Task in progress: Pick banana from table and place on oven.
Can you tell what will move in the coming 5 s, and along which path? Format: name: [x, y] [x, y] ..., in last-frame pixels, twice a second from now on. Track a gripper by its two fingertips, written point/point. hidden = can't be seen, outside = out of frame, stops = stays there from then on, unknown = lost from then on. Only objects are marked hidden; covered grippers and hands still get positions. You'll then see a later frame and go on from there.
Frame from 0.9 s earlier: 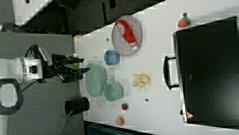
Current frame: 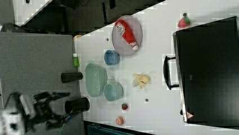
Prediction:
peeled yellow toy banana: [141, 80] [141, 80] [141, 80] [141, 80] [141, 80] [140, 78] [132, 75] [121, 72] [122, 72] [176, 80] [190, 79]
black robot gripper: [70, 94]/[74, 114] [95, 83]/[101, 100] [120, 72]/[128, 85] [132, 73]/[139, 83] [138, 76]/[144, 84] [137, 75]/[141, 81] [128, 73]/[131, 78] [116, 69]/[120, 76] [116, 68]/[120, 76] [167, 76]/[172, 85] [170, 76]/[178, 88]

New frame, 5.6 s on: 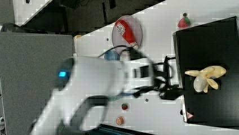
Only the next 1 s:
black robot gripper: [174, 76]/[185, 91] [128, 73]/[138, 88] [82, 70]/[91, 85]

